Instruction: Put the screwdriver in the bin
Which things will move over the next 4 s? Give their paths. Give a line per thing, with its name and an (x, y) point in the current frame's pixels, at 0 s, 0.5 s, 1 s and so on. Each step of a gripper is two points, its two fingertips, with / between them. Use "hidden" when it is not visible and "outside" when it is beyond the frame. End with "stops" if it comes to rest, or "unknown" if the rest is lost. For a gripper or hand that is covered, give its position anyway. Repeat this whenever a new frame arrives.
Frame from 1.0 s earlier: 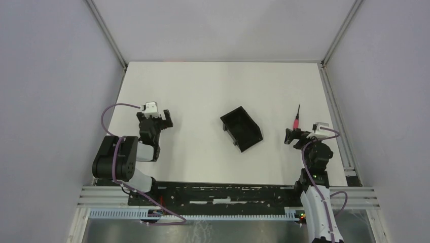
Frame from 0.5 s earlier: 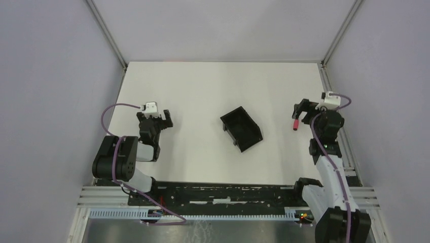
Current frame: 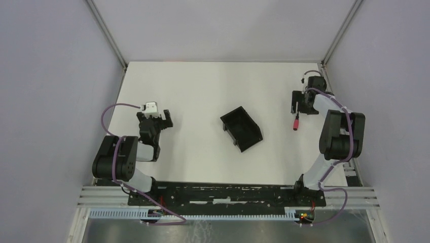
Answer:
red-handled screwdriver: (297, 118) (299, 119) (292, 102) (257, 108) (249, 124) (245, 132) stops
robot's right gripper: (293, 112)/(308, 113) (299, 119)/(299, 119) (310, 93)/(310, 93) (244, 111)/(244, 111) (244, 127)/(244, 127) (238, 123)/(244, 116) (252, 105)/(270, 95) (277, 124)/(297, 122) (277, 129)/(296, 128)

